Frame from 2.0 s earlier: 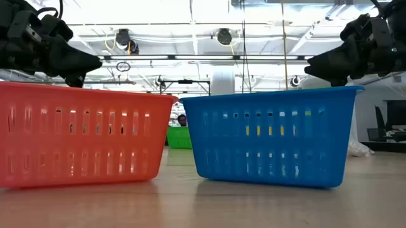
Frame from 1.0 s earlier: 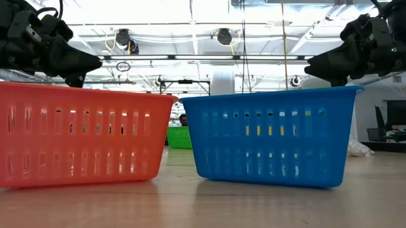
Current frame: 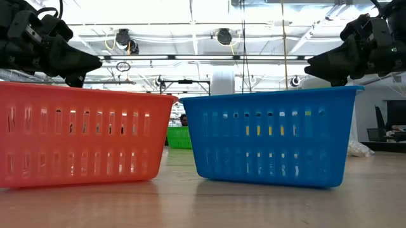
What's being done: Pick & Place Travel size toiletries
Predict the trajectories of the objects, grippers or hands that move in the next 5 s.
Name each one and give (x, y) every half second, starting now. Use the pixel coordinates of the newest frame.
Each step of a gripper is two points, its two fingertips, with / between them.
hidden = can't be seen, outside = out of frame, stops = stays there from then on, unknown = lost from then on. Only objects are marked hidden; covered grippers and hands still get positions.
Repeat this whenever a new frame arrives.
robot's right gripper: (304, 67)/(301, 74) (304, 67)/(301, 74) (304, 67)/(301, 74) (304, 45)/(301, 54) (303, 48)/(300, 59) outside/(319, 13) outside outside outside outside outside

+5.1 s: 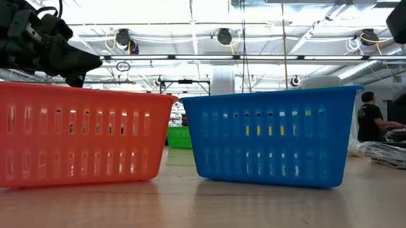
clear-wrapped toiletry packet: (398, 138) (398, 138) (397, 138) (397, 127) (385, 86) (338, 79) (291, 72) (262, 80) (263, 96) (264, 137) (263, 162)
robot's right gripper: outside outside outside/(401, 182) (399, 175)/(391, 174) (376, 37)/(367, 45) outside (238, 18)/(235, 23) (231, 83)/(228, 85) (234, 86)/(230, 89) (235, 85)/(229, 90) (284, 76)/(276, 82)

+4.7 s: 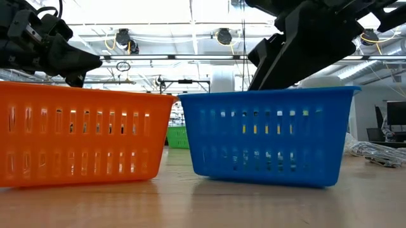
clear-wrapped toiletry packet: (380, 151) (380, 151) (380, 151) (380, 153) (382, 153) (382, 129) (371, 67) (344, 37) (308, 27) (276, 52) (265, 80)
robot's right gripper: (237, 82)/(230, 87) (325, 83)/(317, 89) (350, 142)/(338, 145) (346, 162)/(339, 162) (343, 161)/(340, 161) (325, 122)/(320, 127) (310, 34)/(301, 45) (298, 2)/(288, 13) outside (205, 26)/(203, 34) (222, 74)/(221, 79)

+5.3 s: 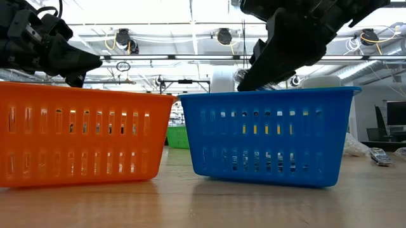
blue plastic basket: (268, 136) (268, 136) (268, 136) (268, 135) (268, 135) (270, 135) (277, 137) stops
clear-wrapped toiletry packet: (266, 88) (266, 87) (266, 87) (264, 98) (264, 121) (268, 141) (273, 158) stops
robot's right gripper: (223, 78)/(222, 82) (222, 77)/(221, 81) (222, 77)/(221, 81) (224, 75)/(222, 82) (225, 70)/(221, 81) (254, 49)/(246, 65) (370, 98)/(357, 107) outside/(401, 115) outside (404, 162)/(405, 164) (393, 125)/(391, 137)

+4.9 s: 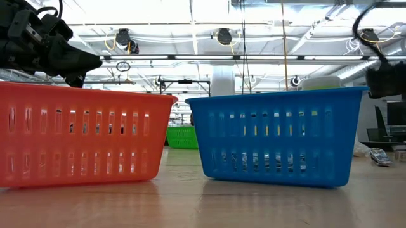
clear-wrapped toiletry packet: (402, 151) (403, 152) (404, 153) (405, 154) hidden hidden hidden hidden (369, 6) (286, 11) (266, 68)
robot's right gripper: (400, 146)/(401, 154) (383, 111)/(378, 125) (396, 149)/(389, 154) outside outside outside outside (367, 40)/(361, 48) outside outside (237, 60)/(236, 63)

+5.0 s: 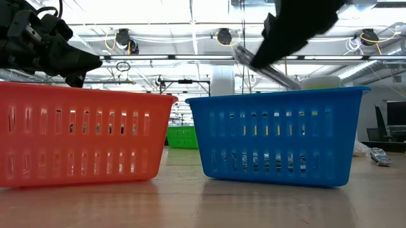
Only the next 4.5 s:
clear-wrapped toiletry packet: (266, 68) (269, 77) (271, 155) stops
robot's right gripper: (237, 60)/(236, 63) (239, 70)/(238, 74) (238, 67)/(236, 72) (394, 74)/(362, 84) outside outside outside outside outside outside

